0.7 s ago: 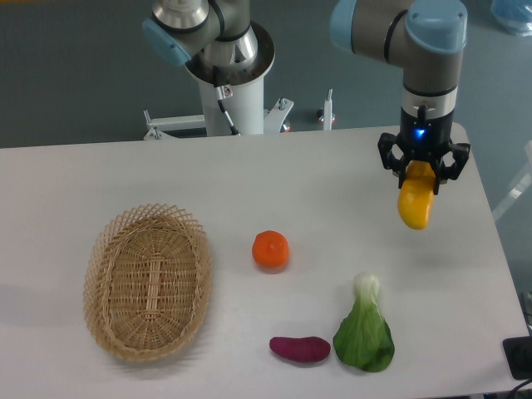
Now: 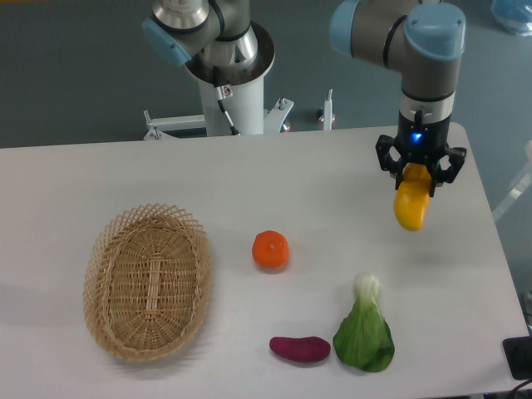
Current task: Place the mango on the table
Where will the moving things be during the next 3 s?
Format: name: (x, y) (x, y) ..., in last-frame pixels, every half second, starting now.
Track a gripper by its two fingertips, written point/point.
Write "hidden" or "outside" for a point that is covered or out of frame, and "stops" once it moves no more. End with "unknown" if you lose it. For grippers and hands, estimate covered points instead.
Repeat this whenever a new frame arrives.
yellow mango: (413, 196) (411, 217) (408, 237) (406, 258) (407, 259) stops
black robot gripper: (397, 188)/(432, 195) (396, 208)/(429, 215) (394, 228)/(426, 235) (392, 248)/(423, 255) (394, 242)/(432, 252) (397, 236)/(442, 249) (398, 231)/(449, 246)

